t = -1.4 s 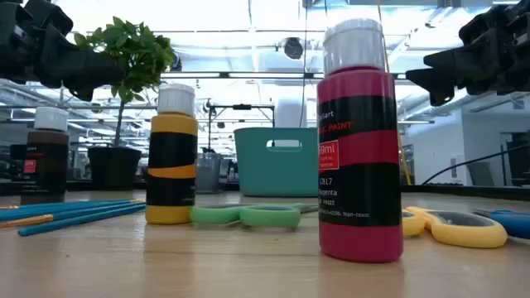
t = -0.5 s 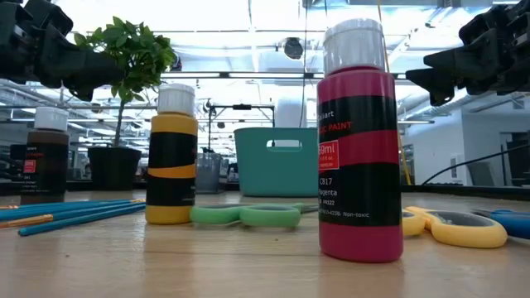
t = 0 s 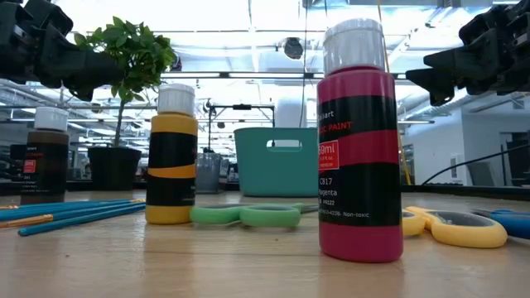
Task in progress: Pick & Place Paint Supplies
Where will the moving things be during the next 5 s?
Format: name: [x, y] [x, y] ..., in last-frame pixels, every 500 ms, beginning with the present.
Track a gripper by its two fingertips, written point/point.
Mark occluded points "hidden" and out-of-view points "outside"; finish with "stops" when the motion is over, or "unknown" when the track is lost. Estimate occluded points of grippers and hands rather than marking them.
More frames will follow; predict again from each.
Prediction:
robot's left gripper: [125, 74]/[115, 64] [125, 74]/[115, 64] [125, 74]/[115, 64] [125, 74]/[115, 64] [125, 74]/[115, 64] [125, 74]/[115, 64] [125, 74]/[115, 64] [125, 74]/[115, 64] [126, 57]/[117, 42] [126, 47]/[110, 15] [70, 126]/[27, 99]

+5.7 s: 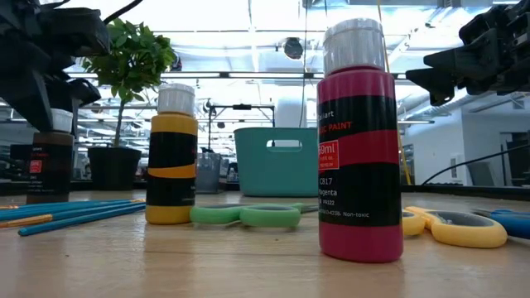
brown paint bottle: [51, 157] [94, 139] [163, 108] [226, 47] [243, 36] [224, 53] [205, 70] [188, 90] [180, 101] [184, 97] [188, 93]
robot's left gripper: [74, 139]/[50, 129] [108, 109]/[105, 98] [167, 94]/[174, 87] [225, 14]/[218, 1] [233, 27]/[234, 14] [216, 61]/[222, 55] [206, 66]/[210, 56] [182, 86]/[187, 76] [179, 89]/[184, 80] [174, 95]/[179, 86] [184, 84]/[189, 77]

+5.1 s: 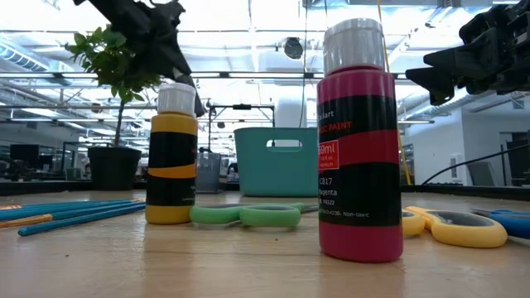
brown paint bottle: [189, 92] [189, 107] [189, 121] [187, 138] hidden hidden hidden hidden hidden hidden hidden
robot's left gripper: [186, 83]/[192, 78] [186, 127]/[192, 125] [186, 147]/[193, 147] [188, 158]/[195, 158] [184, 147]/[203, 148] [196, 105]/[214, 97] [219, 42]/[217, 13] [175, 73]/[152, 36] [188, 117]/[163, 102] [200, 124]/[171, 114] [202, 122]/[180, 105]

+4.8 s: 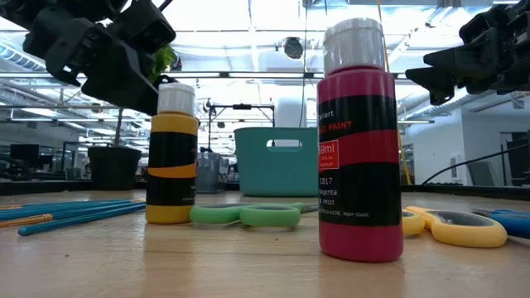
blue paint bottle: hidden hidden hidden hidden hidden hidden hidden hidden hidden [191, 155] [200, 131]
robot's left gripper: [201, 124]/[176, 114] [203, 121]/[175, 108] [205, 130]/[177, 121] [202, 128]/[184, 123] [201, 126]/[186, 122] [204, 123]/[189, 118] [199, 129]/[185, 124] [200, 129]/[185, 123] [202, 123]/[191, 117] [200, 125]/[190, 121] [214, 100]/[214, 93]

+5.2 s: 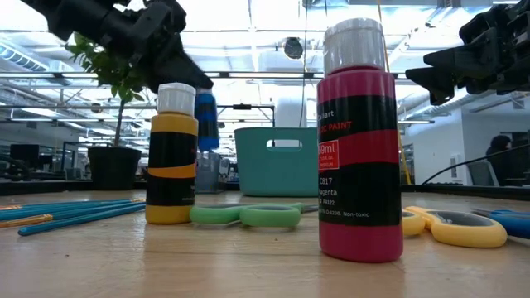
blue paint bottle: [205, 116] [211, 100] [205, 119] [208, 140] [211, 161] [212, 165] [213, 169] stops
robot's left gripper: [213, 88]/[215, 82] [211, 82]/[218, 79] [206, 106]/[213, 104] [204, 135]/[212, 134] [213, 145]/[221, 144] [217, 154]/[224, 154] [216, 153]/[224, 154] [212, 153]/[226, 154] [211, 136]/[225, 136] [210, 111]/[223, 109] [203, 115]/[210, 103]

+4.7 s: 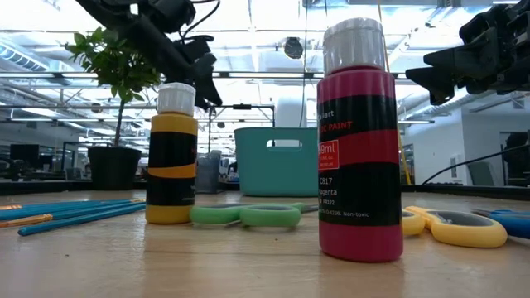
robot's left gripper: [209, 108]/[221, 104] [177, 124]/[178, 108] [98, 149]/[96, 135] [45, 181]/[22, 164] [33, 211]/[9, 207] [18, 216]/[5, 217] [46, 211]/[37, 208] [90, 193]/[64, 198] [90, 189]/[75, 191] [80, 194]/[79, 194] [52, 210]/[50, 211]

